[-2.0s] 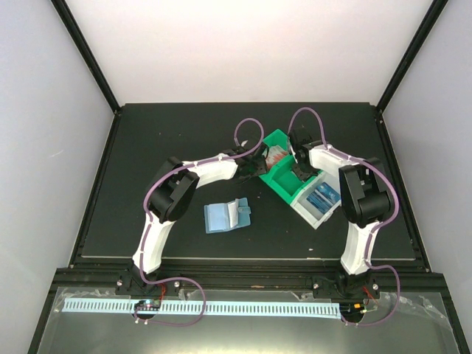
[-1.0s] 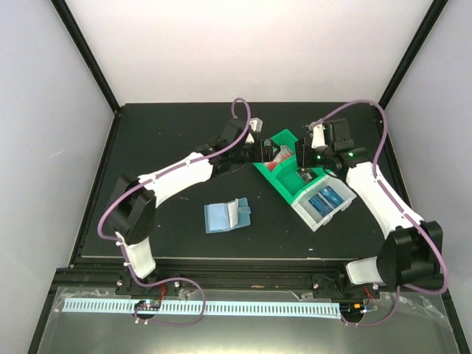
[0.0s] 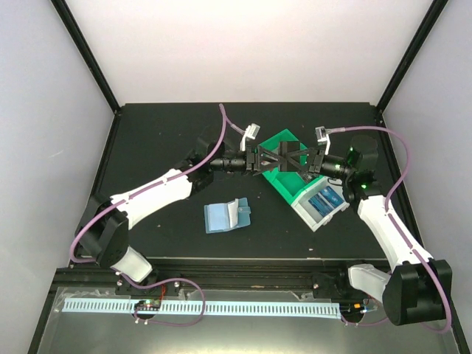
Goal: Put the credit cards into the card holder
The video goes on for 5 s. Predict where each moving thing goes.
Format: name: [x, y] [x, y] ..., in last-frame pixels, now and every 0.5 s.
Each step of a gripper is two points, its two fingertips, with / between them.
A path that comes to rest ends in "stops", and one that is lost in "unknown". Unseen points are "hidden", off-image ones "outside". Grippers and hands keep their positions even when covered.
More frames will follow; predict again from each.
black credit card: [289, 156] [287, 156] [285, 158] [282, 162] [281, 158] [277, 158] [276, 160] [276, 161] [275, 161] [275, 161] [271, 155]
black credit card: [289, 156] [288, 155] [286, 157] [283, 161] [282, 157] [278, 157] [277, 158] [277, 159] [276, 160] [276, 159] [272, 154]
robot's left gripper: [279, 164]/[284, 161] [284, 165]/[284, 164] [283, 164]/[283, 164] [278, 170]/[278, 170] [277, 166]/[277, 166] [273, 165]/[273, 165] [271, 167]/[271, 167] [271, 168]/[271, 168] [270, 168]/[270, 168] [270, 166]/[270, 166] [267, 162]/[267, 162]
robot's right gripper: [286, 155]/[286, 155] [286, 151]/[286, 152] [288, 146]/[288, 149] [291, 137]/[291, 140] [290, 144]/[290, 146] [296, 132]/[296, 135] [287, 136]/[288, 139] [290, 132]/[291, 135] [285, 138]/[286, 140] [281, 147]/[281, 148] [279, 140]/[279, 140]

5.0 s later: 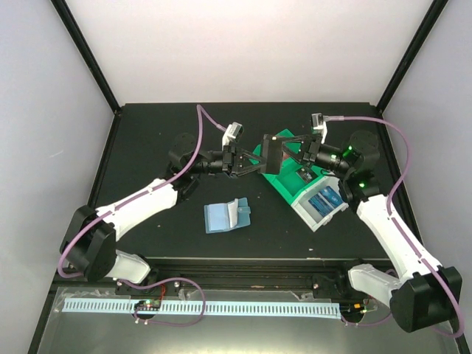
black credit card: [271, 155] [263, 150] [258, 160] [253, 170] [230, 184] [209, 206] [205, 217] [205, 217] [205, 217] [197, 214] [198, 217]
black credit card: [271, 153] [265, 148] [271, 140] [277, 131] [255, 167] [233, 204] [229, 213] [229, 214] [223, 215] [223, 217] [221, 218]
robot's left gripper: [266, 162]/[266, 162] [259, 159]/[259, 159] [256, 161]/[256, 161] [250, 175]/[250, 175] [226, 182]/[226, 182] [205, 215]/[205, 215] [204, 220]/[204, 220] [203, 220]/[203, 220] [203, 220]/[203, 220] [198, 216]/[198, 216] [199, 220]/[199, 220]
robot's right gripper: [278, 140]/[278, 140] [270, 134]/[270, 134] [269, 137]/[269, 137] [288, 118]/[288, 118] [264, 154]/[264, 154] [228, 203]/[228, 203] [228, 203]/[228, 203] [229, 204]/[229, 204] [223, 207]/[223, 207] [221, 208]/[226, 210] [216, 210]/[228, 212]

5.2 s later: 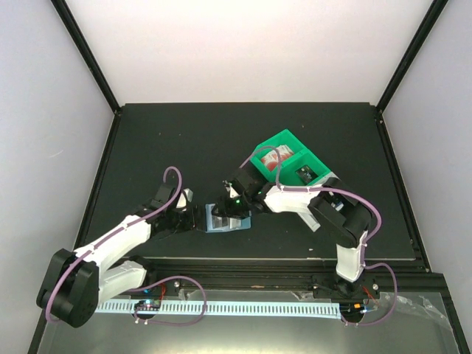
robot's right gripper: [212, 213]/[224, 214] [216, 210]/[230, 210] [220, 216]/[229, 216] [215, 216]/[228, 213] [216, 219]/[224, 216] [216, 223]/[227, 218] [210, 226]/[226, 219] [209, 226]/[227, 216] [210, 225]/[227, 216] [210, 224]/[226, 217] [215, 221]/[229, 215]

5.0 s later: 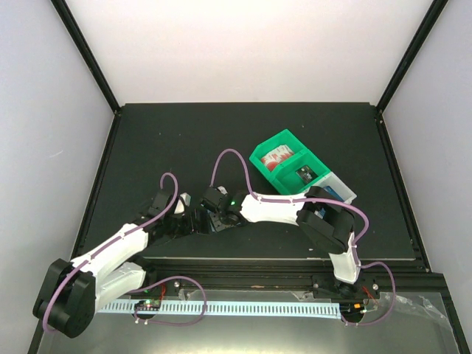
black credit card: [201, 221] [201, 221] [201, 221] [201, 221] [200, 221] [199, 221] [199, 221] [201, 220] [207, 212] [213, 205] [218, 205]
blue card holder: [229, 212] [235, 205] [241, 199] [247, 192] [247, 187] [245, 183] [244, 182] [244, 181] [245, 184] [244, 194] [239, 202]
robot's left gripper: [200, 224]/[200, 224] [200, 224]/[200, 224] [200, 224]/[200, 224] [200, 224]/[200, 224] [200, 224]/[200, 224] [199, 224]/[199, 224] [199, 224]/[199, 224] [200, 223]/[200, 223] [207, 216]/[207, 216] [212, 204]/[212, 204] [218, 211]/[218, 211]
robot's right gripper: [216, 221]/[230, 215] [221, 215]/[236, 209] [234, 209]/[246, 204] [243, 201]/[254, 197] [251, 193]/[262, 190] [247, 181]/[259, 177] [249, 172]/[260, 166] [245, 170]/[258, 164] [248, 181]/[261, 175] [250, 199]/[264, 199] [232, 214]/[243, 219]

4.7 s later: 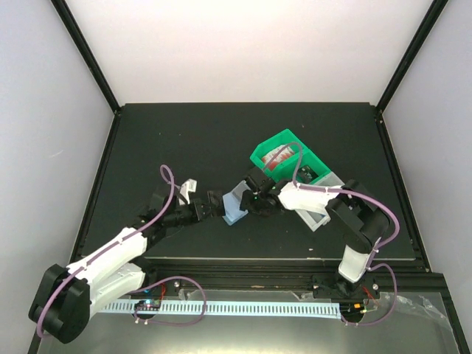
black credit card: [216, 204] [220, 206] [224, 204] [227, 204] [230, 203] [231, 203] [233, 204] [236, 205] [239, 205] stops
robot's left gripper: [216, 207]/[216, 207] [219, 209]/[219, 209] [223, 208]/[223, 208] [226, 206]/[226, 206] [229, 207]/[229, 207] [230, 206]/[230, 206] [230, 207]/[230, 207] [234, 208]/[234, 208] [237, 209]/[237, 209] [239, 209]/[240, 209] [227, 213]/[235, 211]
robot's right gripper: [240, 206]/[253, 210] [237, 211]/[250, 215] [244, 197]/[259, 193] [251, 205]/[259, 203] [249, 207]/[257, 208] [249, 208]/[262, 207] [253, 212]/[260, 211] stops

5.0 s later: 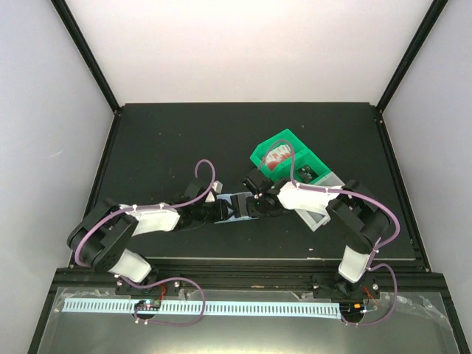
green and white card bin: [302, 179] [302, 179] [302, 179] [302, 179] [302, 179] [302, 179] [302, 179] [302, 179] [298, 175] [290, 166] [289, 164]
robot's left gripper: [228, 213]/[235, 211] [230, 210]/[234, 210] [237, 207]/[238, 207] [238, 209]/[240, 208] [237, 213]/[240, 213] [223, 204]/[238, 206] [204, 189]/[226, 196] [201, 195]/[223, 202] [198, 197]/[220, 204] [201, 199]/[222, 205] [215, 198]/[234, 202]
robot's right gripper: [252, 212]/[259, 211] [252, 212]/[258, 211] [252, 212]/[258, 211] [249, 212]/[258, 212] [247, 213]/[256, 214] [260, 197]/[275, 197] [312, 190]/[339, 200] [327, 206]/[349, 220] [312, 196]/[332, 204] [310, 177]/[334, 181] [294, 178]/[310, 171]

